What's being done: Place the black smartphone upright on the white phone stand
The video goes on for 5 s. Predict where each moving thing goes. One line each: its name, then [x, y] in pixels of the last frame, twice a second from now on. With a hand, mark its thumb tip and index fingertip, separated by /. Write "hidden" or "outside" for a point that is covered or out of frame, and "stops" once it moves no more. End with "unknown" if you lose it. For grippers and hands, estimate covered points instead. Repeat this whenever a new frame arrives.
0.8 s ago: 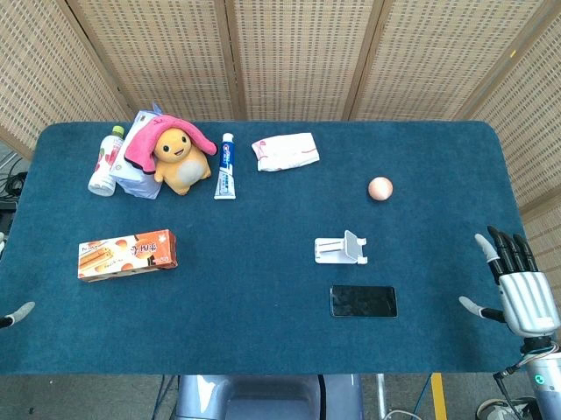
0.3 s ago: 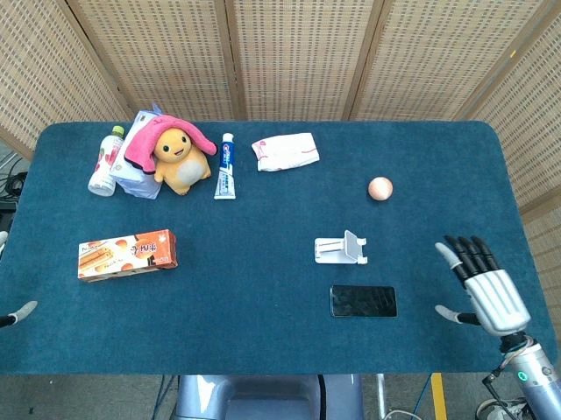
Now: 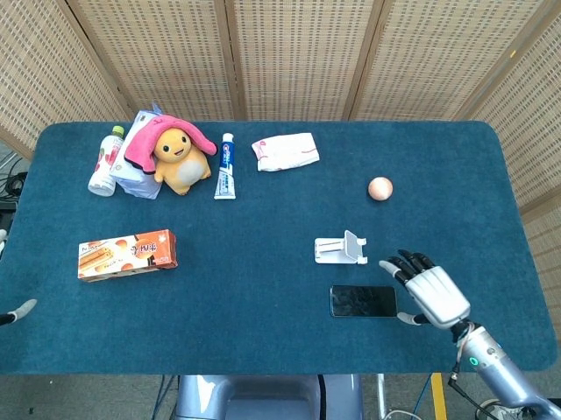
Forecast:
black smartphone: [363, 301] [363, 301] [363, 301] [364, 302] [362, 305] [359, 300] [369, 265] [360, 243] [346, 234] stops
left robot hand: [35, 301]/[4, 231] [33, 299]/[3, 230] [34, 300]/[3, 230] [35, 299]/[5, 230] [36, 299]/[7, 230] [38, 301]/[10, 231] [39, 302]/[13, 232] [38, 299]/[10, 229] [38, 293]/[9, 225] [40, 290]/[12, 223] [41, 289]/[15, 222]
right robot hand: [398, 315]/[380, 262] [360, 314]/[338, 270] [358, 321]/[336, 278] [354, 324]/[334, 281] [349, 324]/[333, 284] [344, 318]/[332, 277] [355, 284]/[351, 238] [349, 261]/[348, 216] [337, 250]/[335, 207] [332, 247]/[329, 205] [337, 244]/[334, 202]

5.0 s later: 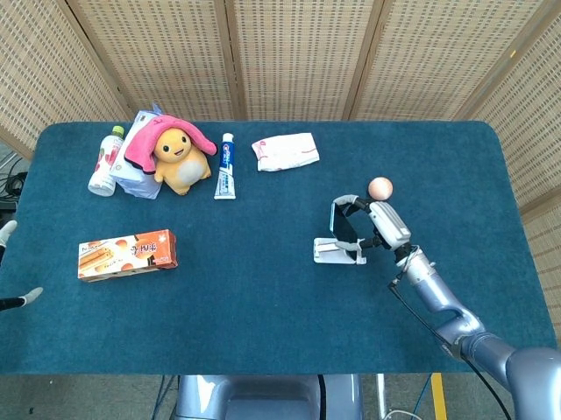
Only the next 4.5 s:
right robot hand: [337, 244]/[334, 202] [338, 248]/[336, 207] [341, 249]/[338, 209] [342, 250]/[339, 210] [342, 251]/[339, 210] [343, 252]/[338, 210] [342, 253]/[336, 212] [342, 255]/[335, 213] [347, 248]/[342, 205] [377, 249]/[376, 199]

